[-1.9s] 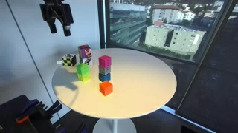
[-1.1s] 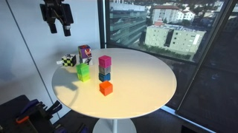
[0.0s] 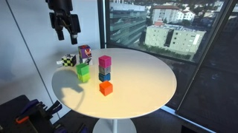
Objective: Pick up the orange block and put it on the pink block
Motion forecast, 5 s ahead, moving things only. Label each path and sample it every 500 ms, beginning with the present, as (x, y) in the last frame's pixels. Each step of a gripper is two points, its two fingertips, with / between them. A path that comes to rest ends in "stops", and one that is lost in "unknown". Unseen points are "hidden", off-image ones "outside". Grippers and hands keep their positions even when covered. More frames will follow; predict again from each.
gripper: (74, 45)/(62, 41) (85, 53)/(73, 48) (94, 63)/(83, 57) (97, 74)/(86, 66) (97, 75)/(87, 68) (97, 76)/(87, 68) (99, 80)/(89, 71) (105, 85)/(94, 77) (108, 85)/(98, 78) (109, 85)/(99, 79) (110, 87)/(100, 80)

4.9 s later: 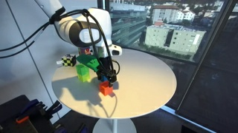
orange block: (106, 88) (106, 88) (107, 89) (109, 87) (108, 81) (106, 72) (104, 63) (104, 56) (104, 51) (105, 50) (105, 52)
gripper: (110, 87)/(100, 80) (111, 89)/(100, 82) (109, 90)/(103, 86) (111, 87)/(106, 84) (110, 81)/(105, 78) (107, 74)/(103, 71) (106, 63)/(102, 60) (105, 55)/(101, 52) (105, 51)/(101, 49) (106, 50)/(102, 48) (106, 53)/(103, 50)

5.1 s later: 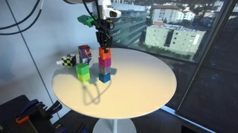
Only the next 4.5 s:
gripper: (106, 53)/(103, 51) (105, 54)/(102, 52) (107, 54)/(100, 50) (107, 52)/(100, 48) (102, 50)/(94, 45) (91, 48)/(82, 43) (85, 40)/(76, 37) (80, 31)/(70, 29) (75, 20)/(64, 18) (75, 15)/(63, 13)

